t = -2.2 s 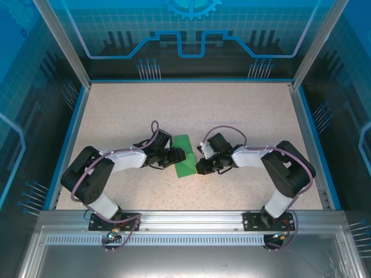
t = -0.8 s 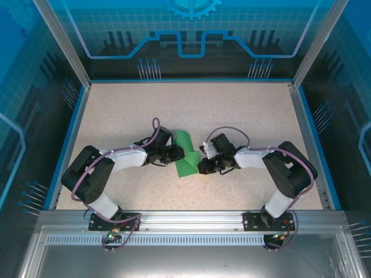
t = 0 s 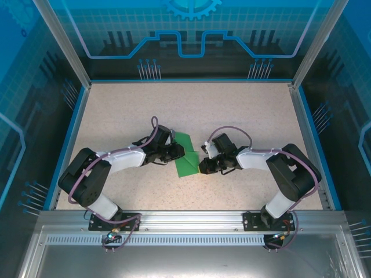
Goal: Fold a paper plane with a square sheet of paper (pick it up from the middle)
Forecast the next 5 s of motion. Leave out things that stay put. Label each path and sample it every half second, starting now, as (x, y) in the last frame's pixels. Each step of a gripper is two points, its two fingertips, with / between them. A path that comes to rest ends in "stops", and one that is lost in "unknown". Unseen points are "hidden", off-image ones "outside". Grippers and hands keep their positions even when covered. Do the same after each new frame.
green paper sheet: (185, 155) (185, 155) (184, 154) (184, 154) (184, 154) (188, 153) (192, 139) (193, 125) (194, 120) (200, 129) (198, 138)
robot's left gripper: (181, 154)/(184, 153) (182, 154)/(182, 154) (184, 149)/(185, 149) (185, 150)/(185, 150) (184, 149)/(184, 149) (176, 149)/(186, 145) (159, 141)/(171, 136) (166, 153)/(174, 149) (179, 135)/(188, 131) (185, 137)/(193, 133) (187, 143)/(195, 140)
robot's right gripper: (200, 170)/(200, 170) (200, 168)/(200, 168) (192, 167)/(198, 162) (191, 164)/(199, 158) (193, 159)/(195, 157) (196, 156)/(196, 156) (207, 141)/(207, 141) (210, 130)/(210, 130) (207, 130)/(207, 130) (201, 142)/(202, 142) (199, 152)/(199, 152)

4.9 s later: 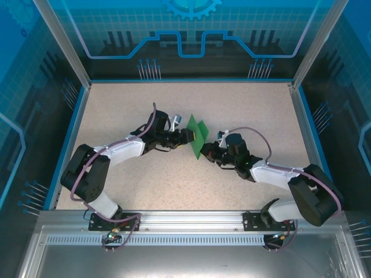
green paper sheet: (198, 136) (199, 148) (201, 154) (202, 157) stops
robot's left gripper: (187, 142)/(195, 139) (189, 147)/(197, 144) (195, 150)/(202, 147) (196, 152)/(204, 149) (196, 152)/(204, 150) (197, 151)/(205, 149) (197, 148)/(205, 146) (200, 160)/(204, 160) (197, 165)/(199, 165) stops
robot's right gripper: (199, 149)/(199, 150) (199, 161)/(200, 162) (203, 167)/(204, 169) (208, 170)/(214, 173) (215, 169)/(221, 171) (213, 170)/(220, 173) (211, 170)/(213, 171) (211, 169)/(212, 169) (209, 169)/(210, 169) (209, 169)/(212, 170) (208, 167)/(208, 168)

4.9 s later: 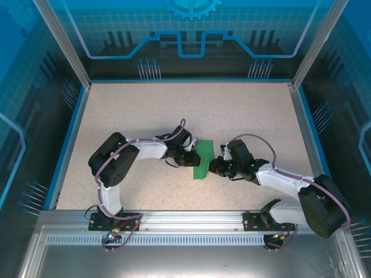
robot's left gripper: (197, 165)/(199, 165) (197, 165)/(200, 165) (193, 158)/(196, 158) (194, 155)/(196, 155) (193, 156)/(196, 156) (192, 155)/(195, 155) (189, 154)/(193, 154) (185, 161)/(189, 161) (187, 162)/(191, 162) (189, 165)/(193, 164) (190, 167)/(194, 167)
robot's right gripper: (208, 168)/(209, 168) (204, 163)/(204, 163) (202, 161)/(202, 161) (200, 160)/(200, 160) (198, 159)/(198, 159) stops

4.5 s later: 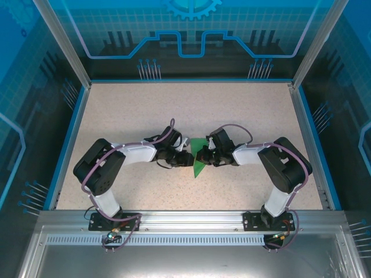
robot's left gripper: (189, 165)/(193, 165) (190, 167)/(194, 168) (190, 168)/(194, 168) (190, 168)/(194, 168) (190, 168)/(193, 168) (190, 168)/(192, 168) (191, 167)/(193, 167) (194, 167)/(196, 167) stops
robot's right gripper: (197, 159)/(197, 159) (197, 159)/(197, 159) (196, 158)/(196, 159) (195, 158)/(196, 158) (195, 158)/(195, 158) (195, 158)/(196, 158) (196, 158)/(196, 158) (196, 158)/(196, 158) (196, 157)/(196, 157) (200, 151)/(204, 154) (209, 156)/(210, 157)

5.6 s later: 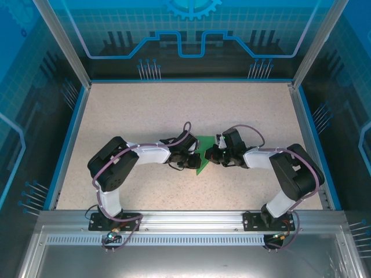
robot's left gripper: (197, 166)/(198, 166) (198, 166)/(199, 166) (198, 165)/(200, 165) (199, 165)/(200, 165) (199, 165)/(200, 165) (199, 165)/(200, 165) (199, 165)/(200, 165) (197, 164)/(198, 165) (195, 160)/(197, 160) (204, 162)/(206, 162) (206, 166)/(208, 166)
robot's right gripper: (205, 156)/(205, 157) (207, 159)/(207, 159) (208, 158)/(208, 158) (214, 154)/(214, 155) (217, 151)/(218, 151) (219, 147)/(219, 148) (212, 151)/(213, 151) (211, 150)/(212, 151) stops

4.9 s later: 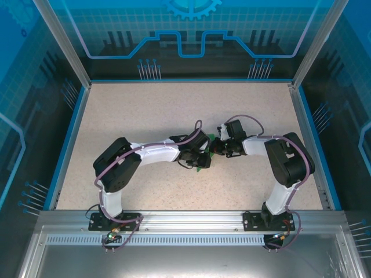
robot's left gripper: (206, 165)/(208, 165) (205, 164)/(207, 164) (202, 164)/(204, 164) (203, 164)/(204, 164) (203, 164)/(204, 164) (202, 165)/(203, 165) (200, 167)/(201, 167) (198, 169)/(199, 170) (196, 171)/(198, 171) (194, 172)/(195, 172) (203, 165)/(204, 165)
robot's right gripper: (210, 150)/(210, 150) (209, 150)/(209, 150) (209, 150)/(209, 150) (211, 152)/(213, 152) (215, 152)/(216, 152) (207, 161)/(208, 161) stops

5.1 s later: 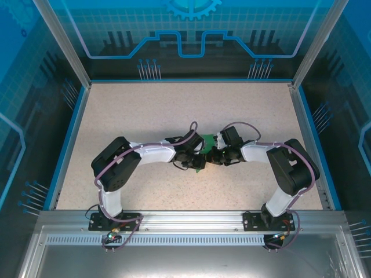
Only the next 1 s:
robot's right gripper: (207, 160)/(207, 160) (209, 158)/(210, 158) (209, 148)/(209, 148)

